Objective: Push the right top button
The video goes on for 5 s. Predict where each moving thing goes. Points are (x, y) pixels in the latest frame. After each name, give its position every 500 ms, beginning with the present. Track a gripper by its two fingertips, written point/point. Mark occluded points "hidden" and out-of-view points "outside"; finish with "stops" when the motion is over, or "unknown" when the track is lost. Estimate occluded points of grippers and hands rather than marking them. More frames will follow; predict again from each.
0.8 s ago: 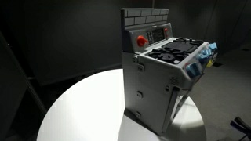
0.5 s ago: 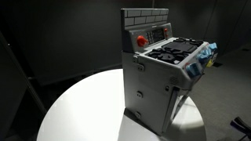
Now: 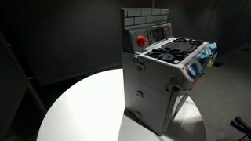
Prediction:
black robot gripper: outside outside (201, 5)/(217, 7) (197, 7)/(213, 9) (192, 12)/(207, 12) (181, 20)/(197, 21) (176, 27)/(191, 28) (172, 31)/(187, 31) (169, 31)/(184, 32) stops

